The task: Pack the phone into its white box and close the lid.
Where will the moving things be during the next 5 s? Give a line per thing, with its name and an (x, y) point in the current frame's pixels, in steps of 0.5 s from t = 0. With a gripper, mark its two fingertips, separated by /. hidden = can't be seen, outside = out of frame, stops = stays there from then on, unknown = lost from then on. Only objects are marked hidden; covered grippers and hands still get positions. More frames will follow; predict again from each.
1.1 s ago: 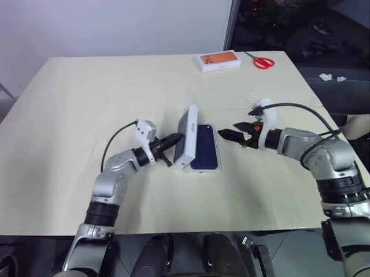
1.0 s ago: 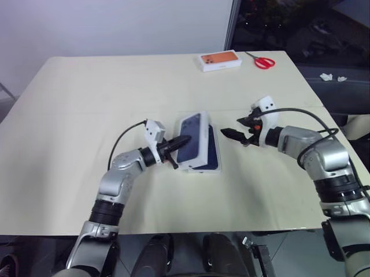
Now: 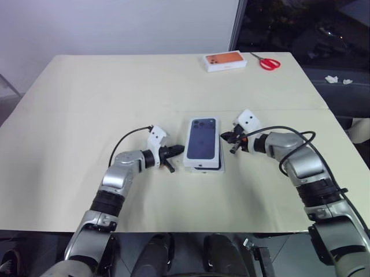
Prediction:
white box lid with blue phone picture: (202, 142) (207, 142) (207, 144) stops
left gripper: (185, 147)/(184, 149) (190, 147)/(189, 149) (189, 150)/(188, 152) (189, 147)/(188, 149) (189, 146)/(188, 148) (189, 141)/(188, 144) (188, 140)/(187, 142) (188, 144)/(187, 146) (190, 143)/(189, 146) (190, 140)/(189, 143) (190, 139)/(189, 141)
right gripper: (220, 136)/(222, 134) (223, 141)/(224, 140) (223, 147)/(224, 145) (223, 154)/(224, 152) (223, 157)/(224, 155) (223, 153)/(224, 151) (224, 149)/(225, 147) (225, 146)/(226, 144) (223, 143)/(224, 141) stops

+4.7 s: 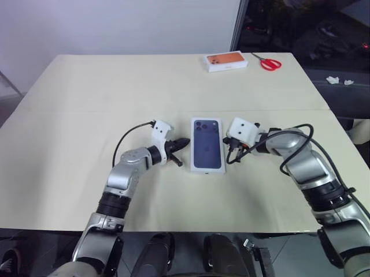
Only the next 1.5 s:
left gripper: (190, 139)/(189, 141) (190, 139)/(188, 141) (199, 129)/(198, 131) (194, 151)/(193, 152)
right gripper: (223, 140)/(224, 138) (222, 141)/(223, 139) (212, 128)/(214, 126) (210, 161)/(212, 159)

